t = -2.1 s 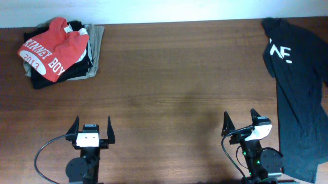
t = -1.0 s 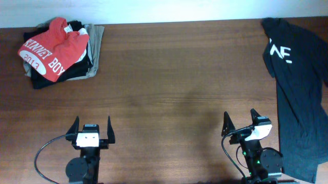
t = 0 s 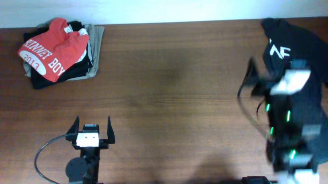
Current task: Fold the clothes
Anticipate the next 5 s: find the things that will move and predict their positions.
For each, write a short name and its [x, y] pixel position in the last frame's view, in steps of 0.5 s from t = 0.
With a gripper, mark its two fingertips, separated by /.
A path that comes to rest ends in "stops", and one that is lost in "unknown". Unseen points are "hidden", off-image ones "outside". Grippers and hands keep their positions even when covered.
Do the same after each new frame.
dark green Nike T-shirt: [302, 93] [302, 93] [302, 93] [302, 93] [297, 95] [260, 96] [183, 89] stops
robot's right gripper: [254, 57]/[288, 58] [322, 57]/outside outside [320, 77]/outside outside [190, 37]/[191, 37] [127, 79]/[145, 73] [224, 77]/[245, 90] [226, 117]/[245, 126] [223, 122]/[234, 127] [229, 123]/[229, 123]

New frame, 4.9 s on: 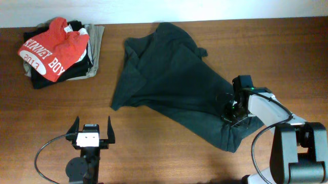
robot's left gripper: [79, 117]/[108, 117] [79, 117]/[108, 117] [80, 116]/[108, 116] [88, 113]/[116, 117] [90, 114]/[118, 119] [91, 114]/[118, 119] [108, 106]/[134, 124] [130, 78]/[151, 87] [130, 76]/[153, 77] [135, 79]/[157, 77] [136, 82]/[154, 81]
robot's right gripper: [228, 122]/[229, 123] [238, 120]/[239, 120] [238, 120]/[241, 122] [234, 115]/[246, 120] [234, 117]/[243, 120] [238, 120]/[238, 120] [243, 107]/[243, 107] [246, 121]/[246, 121] stops

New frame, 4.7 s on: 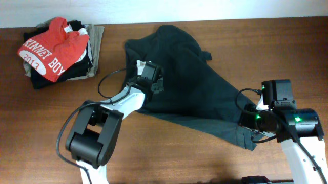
dark green Nike T-shirt: [183, 88] [183, 88] [183, 88] [183, 88] [184, 89] [185, 89] [186, 87] [189, 69] [192, 51] [190, 65] [187, 82]
robot's left gripper: [135, 81]/[157, 79] [136, 82]/[154, 81] [135, 82]/[153, 81] [140, 82]/[151, 80] [145, 81]/[145, 81] [139, 77]/[139, 77] [85, 62]/[85, 62] [59, 51]/[59, 51] outside [57, 24]/[57, 24] [62, 31]/[62, 31]
robot's right gripper: [245, 120]/[245, 120] [245, 119]/[245, 119] [245, 118]/[245, 118] [244, 117]/[245, 118] [243, 117]/[243, 117] [244, 115]/[244, 115] [277, 109]/[277, 109] [304, 75]/[304, 75] outside [315, 46]/[315, 47] [315, 53]/[316, 53]

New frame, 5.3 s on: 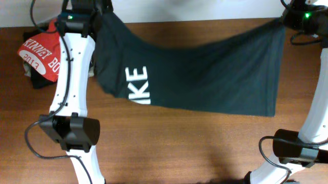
dark green Nike T-shirt: [191, 72] [190, 69] [191, 87] [198, 99] [199, 111] [200, 121] [200, 122] [200, 122] [199, 121] [188, 114] [180, 108]
robot's left gripper: outside outside [82, 46]/[82, 46] [87, 102]/[87, 102] [79, 143]/[79, 143] [91, 153]/[97, 150] [120, 81]/[130, 79] [141, 82]/[141, 82] [142, 72]/[142, 72] [114, 66]/[114, 66] [122, 63]/[122, 63]
robot's right gripper: [286, 11]/[286, 11] outside [311, 80]/[311, 80] outside outside outside [298, 90]/[311, 101] [255, 77]/[255, 77] [248, 88]/[248, 88] [249, 79]/[249, 79] [238, 67]/[239, 67]

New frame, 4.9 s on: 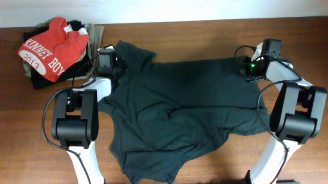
dark green Nike T-shirt: [179, 108] [180, 106] [186, 100] stops
robot's left gripper: [122, 63]/[122, 63] [121, 57]/[121, 57] [116, 26]/[121, 24] [98, 27]/[123, 18] [84, 30]/[113, 23] [102, 111]/[130, 107] [122, 160]/[146, 157] [123, 162]/[144, 159] [125, 161]/[141, 159] [124, 160]/[141, 158] [132, 159]/[132, 159]
robot's right gripper: [240, 69]/[240, 69] [243, 62]/[243, 62] [271, 50]/[285, 59] [292, 15]/[315, 32] [293, 31]/[318, 50] [266, 102]/[292, 120] [261, 106]/[287, 122] [262, 104]/[287, 120] stops

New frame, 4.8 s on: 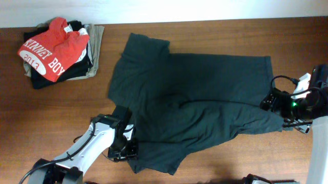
dark green Nike T-shirt: [186, 100] [186, 100] [186, 100] [186, 100] [186, 99] [186, 98] [187, 97] [188, 91] [190, 87] stops
robot's left gripper: [128, 160]/[138, 159] [130, 153]/[130, 153] [130, 152]/[130, 152] [130, 151]/[130, 151] [130, 151]/[130, 151] [130, 145]/[130, 145] [131, 133]/[131, 133] [128, 105]/[128, 105] [126, 90]/[126, 90] [108, 94]/[129, 92] [135, 126]/[137, 125]
robot's right gripper: [261, 104]/[287, 119] [270, 107]/[293, 127] [300, 121]/[310, 146] [292, 123]/[296, 136] [286, 123]/[291, 135] [286, 133]/[286, 133] [298, 126]/[298, 126] [301, 112]/[301, 113] [295, 74]/[296, 74] [278, 76]/[291, 91] [262, 104]/[262, 104]

